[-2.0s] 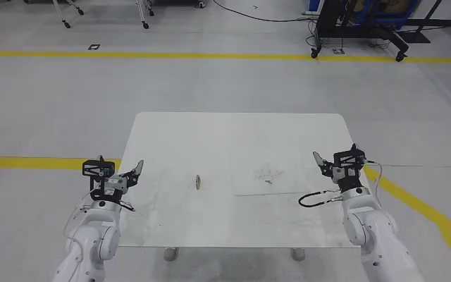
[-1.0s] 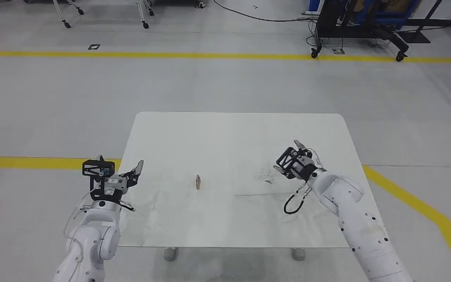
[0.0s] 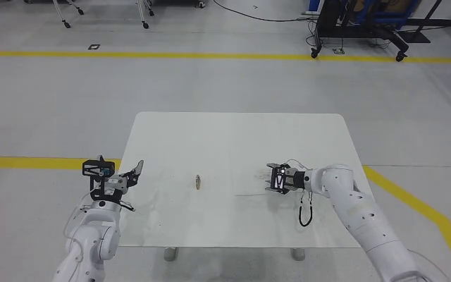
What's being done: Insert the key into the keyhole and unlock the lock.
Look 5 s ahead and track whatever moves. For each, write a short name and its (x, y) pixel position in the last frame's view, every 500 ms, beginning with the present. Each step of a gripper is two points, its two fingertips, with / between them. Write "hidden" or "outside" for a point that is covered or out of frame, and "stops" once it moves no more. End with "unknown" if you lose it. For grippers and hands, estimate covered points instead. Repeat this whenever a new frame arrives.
small silver key: (268, 182) (268, 177) (266, 176) (266, 177) (267, 177) (267, 177) (265, 178) (268, 176) (270, 175) (265, 174) (257, 172)
robot's left gripper: (102, 157)/(147, 162) (102, 157)/(147, 162) (102, 157)/(147, 163) (100, 158)/(146, 162) (183, 143)/(212, 173) (220, 148)/(240, 179) (223, 152)/(241, 182) (225, 152)/(242, 183) (224, 144)/(244, 174) (170, 144)/(209, 163) (176, 149)/(212, 171)
robot's right gripper: (266, 192)/(269, 163) (265, 178)/(265, 177) (264, 178)/(264, 178) (265, 178)/(265, 178) (265, 178)/(265, 178) (265, 178)/(265, 178) (265, 178)/(265, 178) (265, 176)/(265, 176) (271, 174)/(271, 174) (264, 165)/(264, 164) (258, 166)/(259, 166)

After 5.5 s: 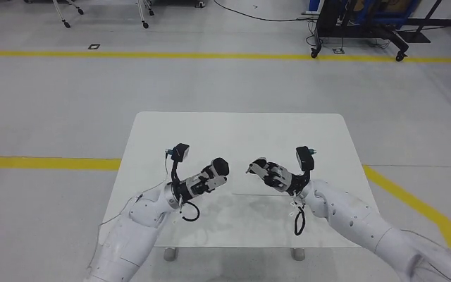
small silver key: (249, 170) (248, 166) (246, 157) (244, 159) stops
robot's left gripper: (227, 164)/(223, 182) (227, 160)/(226, 178) (239, 163)/(239, 166) (239, 162)/(241, 165) (242, 163)/(243, 164) (241, 162)/(243, 163) (242, 163)/(244, 164) (240, 161)/(241, 161) (238, 160)/(240, 161) (240, 161)/(242, 163) (242, 162)/(242, 162)
robot's right gripper: (250, 164)/(250, 164) (252, 158)/(252, 158) (249, 149)/(249, 149) (246, 152)/(246, 151) (247, 152)/(247, 152) (247, 152)/(247, 152) (245, 154)/(245, 154) (246, 155)/(246, 155) (245, 157)/(245, 157) stops

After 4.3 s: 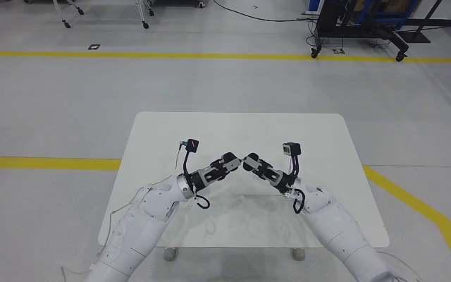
small silver key: (243, 160) (244, 161) (245, 162) (246, 162) (248, 170) (250, 180) (250, 180) (250, 178) (256, 170) (259, 167) (259, 167)
robot's left gripper: (237, 159)/(240, 162) (240, 160)/(242, 162) (242, 162)/(242, 162) (243, 163)/(243, 163) (245, 172)/(245, 172) (247, 181)/(247, 181) (247, 179)/(247, 179) (247, 178)/(247, 179) (244, 173)/(249, 177) (225, 161)/(249, 180) (171, 174)/(206, 178)
robot's right gripper: (245, 157)/(245, 157) (244, 158)/(244, 158) (248, 159)/(247, 158) (257, 165)/(247, 159) (265, 172)/(271, 154) (254, 180)/(255, 171) (252, 179)/(252, 174) (252, 179)/(252, 179) (254, 178)/(254, 178) (261, 169)/(261, 169) (261, 169)/(261, 169)

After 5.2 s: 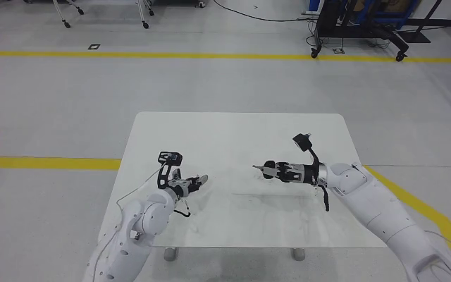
small silver key: (259, 167) (259, 167) (259, 167) (259, 167) (255, 162) (248, 153) (246, 151) (242, 155) (241, 156) (242, 152) (244, 149)
brass padlock: (198, 183) (198, 183) (200, 187) (209, 183) (225, 172) (230, 158) (226, 143) (229, 141) (231, 142) stops
robot's left gripper: (179, 174)/(210, 178) (194, 177)/(207, 178) (198, 181)/(199, 181) (215, 174)/(216, 174) (227, 172)/(227, 172) (231, 152)/(231, 152) (226, 139)/(226, 139) (229, 135)/(229, 135) (235, 138)/(235, 137) (237, 139)/(237, 139) (236, 136)/(236, 135)
robot's right gripper: (261, 169)/(261, 169) (261, 169)/(261, 169) (261, 169)/(261, 169) (261, 169)/(261, 169) (259, 168)/(259, 168) (250, 156)/(250, 156) (247, 151)/(247, 151) (246, 156)/(246, 156) (244, 155)/(244, 155) (244, 151)/(244, 151) (245, 150)/(245, 150)

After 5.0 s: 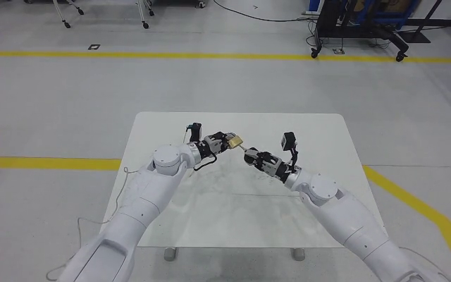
small silver key: (244, 149) (243, 148) (243, 147) (242, 146) (238, 145) (242, 140) (242, 140) (243, 139) (245, 138) stops
brass padlock: (234, 141) (234, 138) (234, 136) (234, 133) (232, 131) (233, 132) (233, 132) (234, 132) (234, 133) stops
robot's left gripper: (236, 136)/(236, 135) (237, 138)/(237, 137) (238, 137)/(238, 136) (237, 127)/(237, 127) (233, 124)/(233, 124) (234, 125)/(234, 125) (235, 125)/(235, 125) (235, 125)/(235, 125) (235, 125)/(235, 125) (236, 130)/(236, 130) (236, 131)/(236, 130)
robot's right gripper: (245, 150)/(245, 150) (246, 149)/(246, 149) (243, 150)/(243, 151) (244, 146)/(244, 146) (241, 146)/(241, 146) (244, 141)/(244, 141) (245, 139)/(245, 139) (246, 138)/(246, 138) (248, 136)/(248, 136) (255, 132)/(255, 132) (249, 136)/(250, 136)

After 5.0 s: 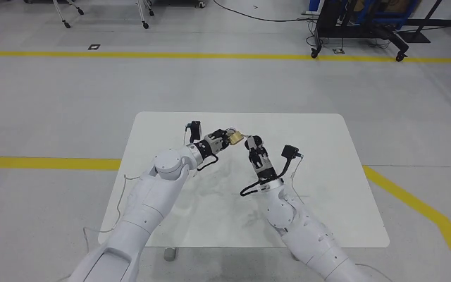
small silver key: (247, 136) (246, 138) (251, 136) (246, 138) (243, 141) (239, 146) (242, 142) stops
robot's right gripper: (249, 136)/(250, 136) (246, 140)/(246, 140) (252, 138)/(252, 138) (247, 139)/(248, 139) (248, 140)/(248, 140) (241, 147)/(241, 147) (244, 143)/(244, 143) stops

